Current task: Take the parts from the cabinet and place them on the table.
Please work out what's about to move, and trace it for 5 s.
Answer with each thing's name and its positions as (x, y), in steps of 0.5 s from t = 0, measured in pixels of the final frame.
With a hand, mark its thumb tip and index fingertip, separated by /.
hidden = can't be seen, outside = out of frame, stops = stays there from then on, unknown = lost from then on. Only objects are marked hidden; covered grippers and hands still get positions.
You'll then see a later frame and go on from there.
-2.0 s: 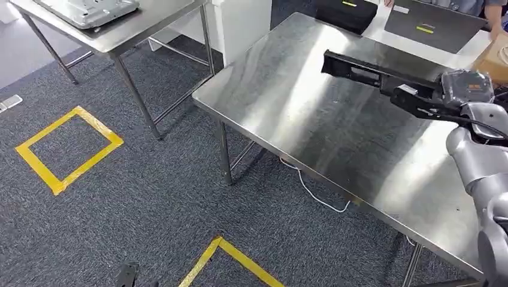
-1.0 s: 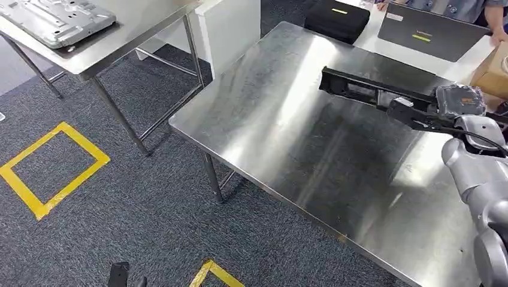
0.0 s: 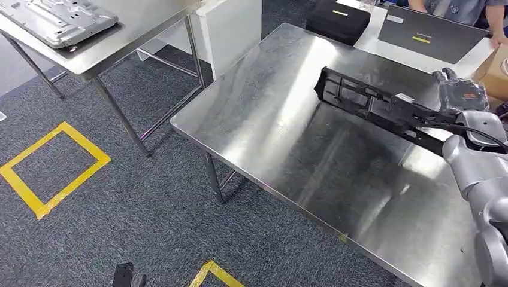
long black plastic part: (402, 120) (400, 121) (398, 122) (393, 124) (386, 126) (380, 128) (380, 131) (383, 133) (380, 128) (377, 115) (385, 107)
right robot hand: (429, 115)/(436, 74) (425, 121)/(433, 88) (421, 126)/(430, 103) (419, 128)/(429, 109) (420, 128)/(430, 111) (420, 127)/(431, 112) (420, 125)/(430, 111) (419, 123)/(429, 108) (420, 122)/(430, 106) stops
human hand on the left: (424, 13)/(418, 15) (424, 14)/(418, 15) (425, 14)/(418, 16) (420, 14)/(413, 15) (411, 13)/(405, 14) (403, 12)/(397, 13) (399, 12)/(393, 14) (396, 13)/(390, 15) (388, 10)/(380, 13) outside outside
human hand on the right: (491, 45)/(502, 48) (491, 46)/(502, 48) (491, 46)/(502, 48) (489, 46)/(501, 47) (486, 45)/(499, 47) (482, 45)/(497, 47) (483, 48)/(497, 51) (485, 50)/(498, 53) (483, 36)/(495, 45) outside outside

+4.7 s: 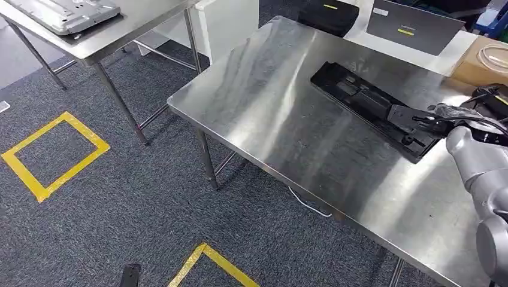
long black plastic part: (376, 110) (391, 105) (393, 94) (395, 82) (373, 64) (283, 38) (153, 16) (63, 4) hidden hidden hidden
right robot hand: (419, 123)/(429, 108) (422, 118)/(432, 102) (422, 114)/(431, 99) (421, 110)/(431, 96) (419, 108)/(428, 93) (417, 111)/(423, 94) (416, 113)/(422, 96) (412, 110)/(418, 93) (411, 108)/(417, 91) (403, 109)/(409, 91) (403, 108)/(409, 91)
human hand on the left: outside outside outside outside outside (210, 18)/(206, 23) (147, 22)/(143, 29) (80, 17)/(75, 25) outside outside outside
human hand on the right: outside outside outside outside (321, 37)/(330, 41) (289, 33)/(294, 33) outside outside outside outside outside

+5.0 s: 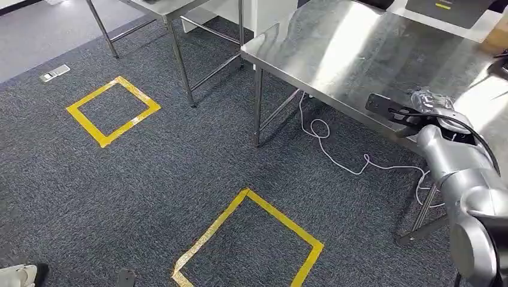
right robot hand: (403, 108)/(409, 91) (391, 106)/(396, 89) (388, 109)/(392, 90) (384, 111)/(389, 92) (380, 113)/(385, 92) (377, 112)/(382, 91) (372, 113)/(379, 92) (365, 134)/(373, 115) (363, 180)/(371, 164) (368, 220)/(379, 205) outside
human hand on the left: outside outside outside outside outside outside outside (164, 67)/(160, 74) (198, 70)/(194, 76) (287, 64)/(285, 70) (392, 41)/(395, 45)

